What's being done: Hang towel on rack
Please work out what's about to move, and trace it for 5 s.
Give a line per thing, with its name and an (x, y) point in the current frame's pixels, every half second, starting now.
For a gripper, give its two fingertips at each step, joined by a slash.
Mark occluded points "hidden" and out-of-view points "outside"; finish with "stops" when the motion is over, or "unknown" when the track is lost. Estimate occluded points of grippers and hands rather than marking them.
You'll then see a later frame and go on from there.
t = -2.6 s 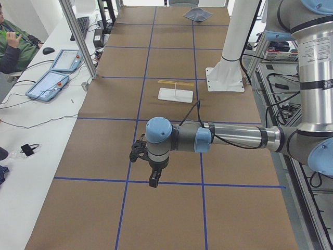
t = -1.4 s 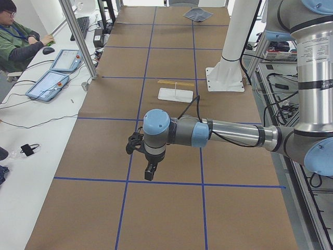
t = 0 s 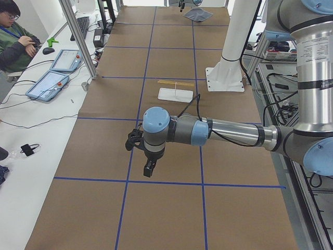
grey towel: (198, 15) (198, 15) (198, 15) (198, 15) (198, 15) (198, 15) (198, 15) (198, 15) (195, 14) (188, 11) (180, 8)
robot's left gripper: (150, 174)/(157, 157) (149, 174)/(157, 156) (149, 173)/(157, 156) (149, 172)/(157, 155) (148, 172)/(156, 155) (148, 172)/(156, 155) (147, 171)/(155, 154) stops
robot's right gripper: (181, 12)/(179, 8) (189, 13)/(188, 9) (192, 11)/(190, 7) (192, 8)/(191, 4) (197, 9)/(195, 5) (197, 9)/(196, 5) (196, 9)/(195, 6) (196, 9)/(195, 8) (195, 9)/(195, 8) (194, 7)/(194, 7) (184, 0)/(184, 0)

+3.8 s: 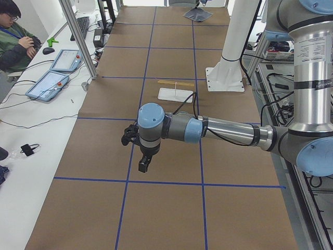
grey towel: (198, 15) (190, 12) (183, 9) (175, 6) (163, 8) (151, 10) (147, 16) (149, 25) (152, 33) (154, 43) (155, 45)
robot's left gripper: (145, 170)/(153, 153) (145, 170)/(153, 153) (145, 170)/(153, 153) (144, 168)/(152, 152) (131, 157)/(142, 142) (115, 146)/(127, 132) (115, 131)/(128, 118) (122, 95)/(128, 81) (141, 66)/(139, 52) (147, 53)/(142, 41) (148, 49)/(143, 37)
robot's right gripper: (196, 9)/(195, 8) (195, 8)/(195, 8) (188, 3)/(188, 3) outside outside outside (146, 1)/(146, 1) (149, 8)/(149, 8) (152, 18)/(152, 18) (155, 28)/(155, 28) (156, 29)/(156, 29)

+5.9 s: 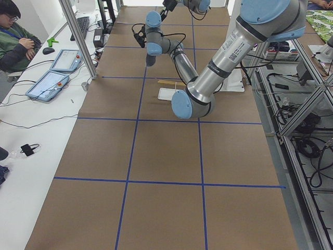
grey towel: (153, 44) (153, 43) (152, 44) (148, 47) (144, 50) (151, 59) (161, 69) (165, 76) (167, 81) stops
robot's left gripper: (153, 48)/(146, 37) (153, 47)/(147, 39) (151, 43)/(150, 42) (150, 42)/(150, 42) (145, 44)/(145, 44) (150, 48)/(150, 47) (163, 57)/(163, 56) (167, 72)/(167, 72) (171, 76)/(171, 76) (172, 78)/(172, 78) (169, 86)/(170, 74)
robot's right gripper: (155, 28)/(155, 28) (154, 27)/(154, 27) (154, 27)/(154, 27) (155, 27)/(155, 27) (158, 28)/(157, 27) (154, 25)/(153, 21) (149, 21)/(146, 15) (147, 14)/(144, 9) (147, 11)/(144, 6) stops

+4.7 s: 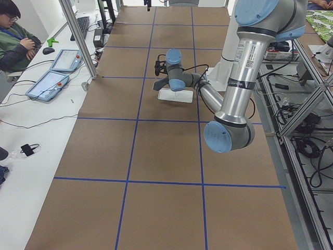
robot's left gripper: (171, 81)/(172, 77) (167, 86)/(168, 74) (152, 94)/(154, 81) (130, 113)/(137, 101) (120, 149)/(130, 136) (123, 172)/(131, 155) (136, 179)/(143, 162) (142, 179)/(148, 161) (141, 176)/(148, 158) (143, 178)/(149, 160) (145, 180)/(151, 162)
robot's right gripper: (149, 12)/(145, 6) (149, 10)/(146, 5) (153, 6)/(151, 1) (163, 3)/outside (166, 2)/outside stops

